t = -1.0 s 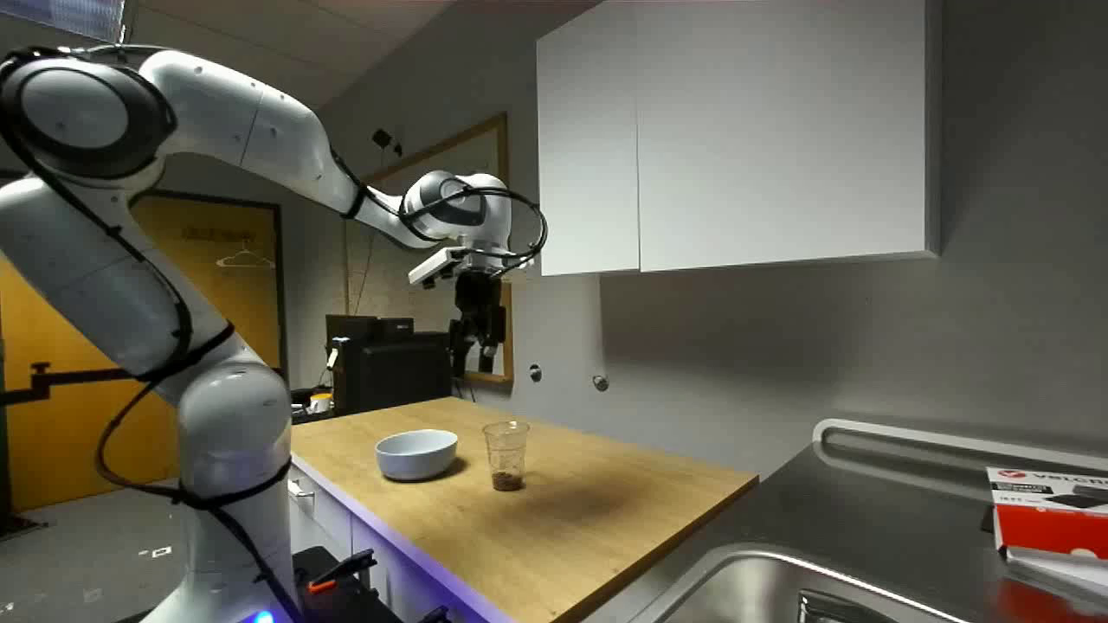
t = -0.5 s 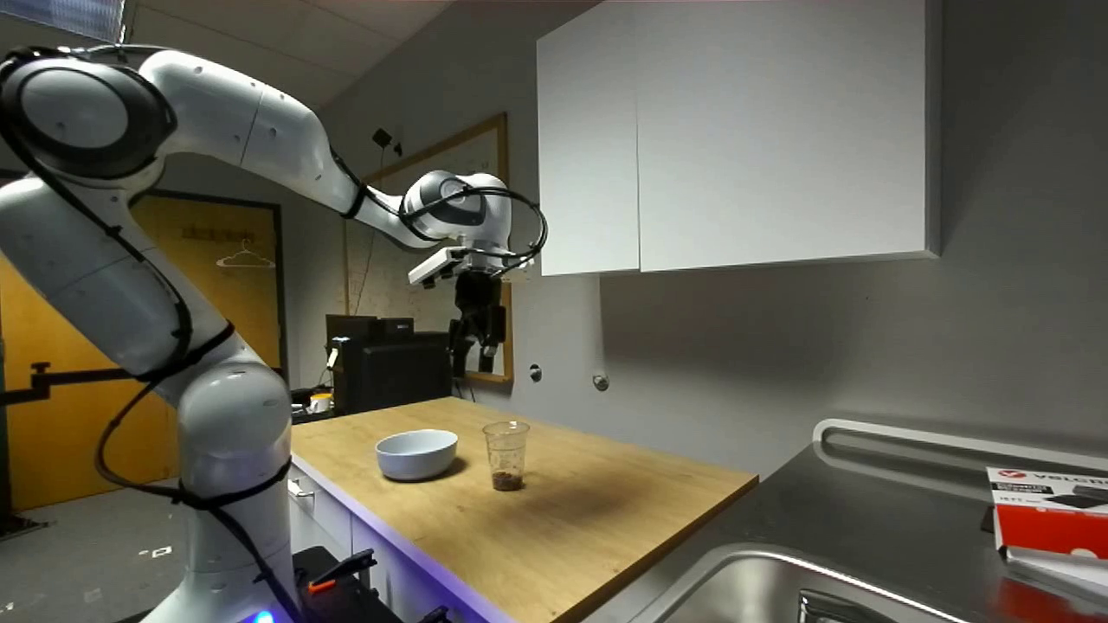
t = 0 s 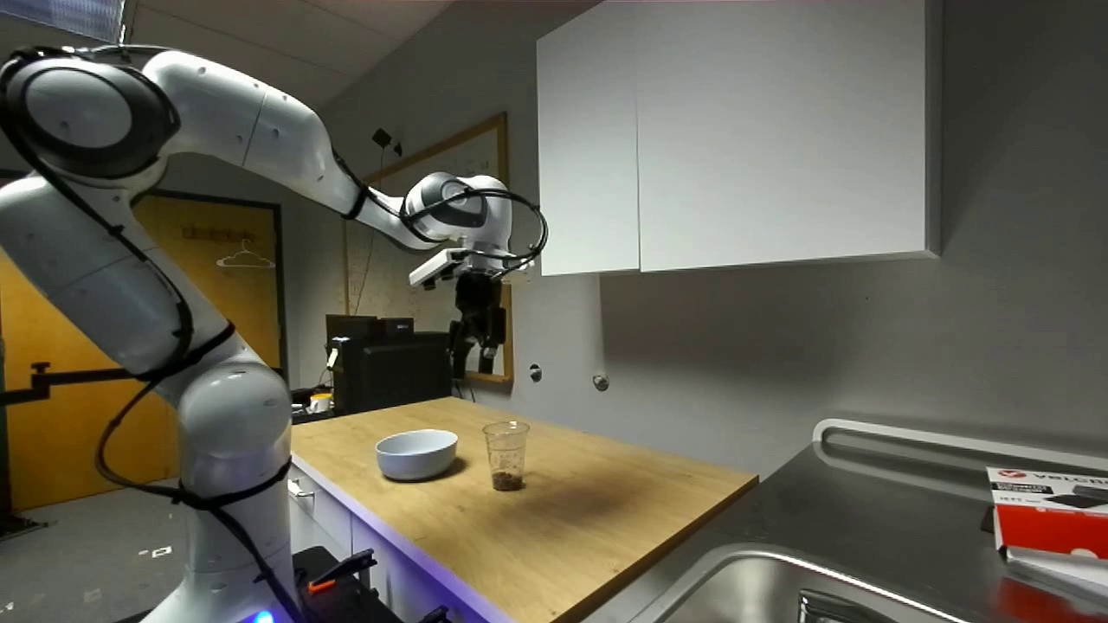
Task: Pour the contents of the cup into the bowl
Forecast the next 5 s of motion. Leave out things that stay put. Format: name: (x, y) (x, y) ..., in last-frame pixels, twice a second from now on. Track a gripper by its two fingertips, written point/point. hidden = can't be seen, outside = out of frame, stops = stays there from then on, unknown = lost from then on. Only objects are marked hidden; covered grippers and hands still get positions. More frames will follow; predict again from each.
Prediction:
clear plastic cup: (505, 455) (505, 455) (505, 455) (505, 455) (505, 455) (507, 456) (510, 458) (509, 446) (500, 418) (480, 399) (452, 387)
gripper: (487, 371)/(460, 377) (503, 389)/(478, 391) (518, 416)/(498, 408) (529, 416)/(511, 405) (525, 422)/(508, 415) (524, 442)/(507, 437) (521, 448)/(515, 446) (524, 426)/(522, 426) (511, 393)/(510, 393) (482, 372)/(481, 373) (448, 360)/(448, 361)

